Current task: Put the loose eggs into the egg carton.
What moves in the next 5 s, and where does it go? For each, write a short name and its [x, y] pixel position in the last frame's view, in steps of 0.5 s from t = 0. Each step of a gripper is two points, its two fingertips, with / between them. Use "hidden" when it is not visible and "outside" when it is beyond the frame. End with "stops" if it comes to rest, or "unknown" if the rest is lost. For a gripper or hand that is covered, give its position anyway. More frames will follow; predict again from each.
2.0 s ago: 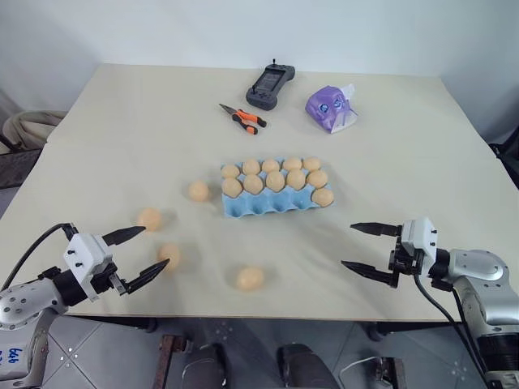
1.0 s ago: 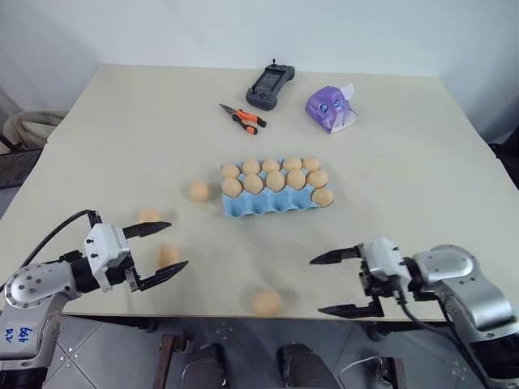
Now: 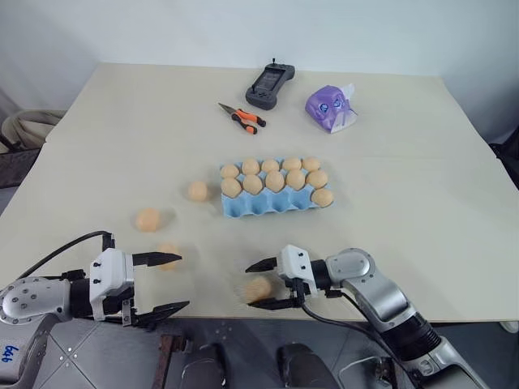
brown egg: [257, 290] [274, 225] [292, 202] [302, 199] [300, 199] [300, 199] [308, 199] stops
brown egg: [168, 257] [167, 258] [164, 259] [170, 257] [168, 257] [168, 258] [201, 223] [246, 204] [272, 199] [286, 198] [289, 198]
brown egg: [148, 220] [148, 220] [144, 222] [150, 220] [149, 220] [149, 220] hidden hidden hidden [157, 215] [162, 214]
brown egg: [198, 191] [196, 191] [194, 192] [200, 191] [199, 191] [199, 191] [207, 190] hidden hidden hidden [209, 188]
left gripper: [182, 258]/[190, 302] [173, 240]/[190, 276] [163, 234]/[186, 264] [135, 232]/[165, 256] [138, 241]/[163, 268] [173, 237]/[195, 262] [210, 208]/[225, 229] [254, 189]/[267, 211] [279, 175]/[293, 201] [239, 170]/[257, 200] [149, 203]/[175, 230]
right gripper: [245, 271]/[247, 304] [273, 212]/[264, 235] [292, 182]/[280, 211] [332, 211]/[324, 247] [349, 245]/[339, 284] [344, 240]/[333, 278] [346, 237]/[334, 274] [351, 234]/[337, 269] [354, 232]/[337, 267] [345, 221]/[327, 258] [331, 213]/[318, 250]

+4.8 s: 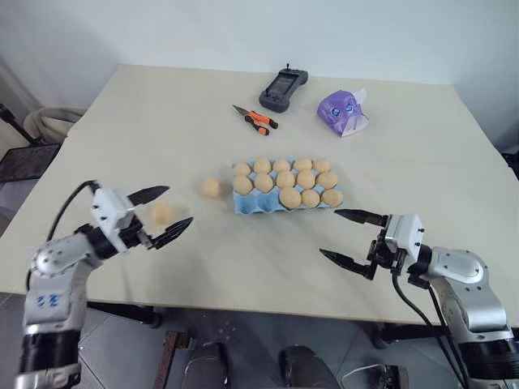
brown egg: [163, 213] [161, 215] [154, 217] [159, 209] [225, 197] [262, 198] [265, 200] [269, 200] [266, 201] stops
brown egg: [210, 188] [208, 189] [204, 189] [206, 189] hidden hidden [211, 188] [213, 188] [209, 187] [206, 183] [224, 189]
left gripper: [170, 187]/[193, 217] [118, 227]/[149, 248] [133, 216]/[159, 231] [152, 203]/[172, 212] [221, 189]/[234, 201] [251, 174]/[264, 196] [181, 194]/[202, 215] [160, 192]/[185, 208] [190, 173]/[215, 187] [205, 170]/[226, 182] [229, 177]/[243, 193]
right gripper: [334, 211]/[319, 249] [327, 215]/[315, 253] [328, 216]/[315, 252] [330, 215]/[315, 251] [338, 215]/[321, 250] [348, 215]/[326, 249] [340, 211]/[321, 247] [338, 210]/[322, 248] [344, 214]/[327, 251] stops

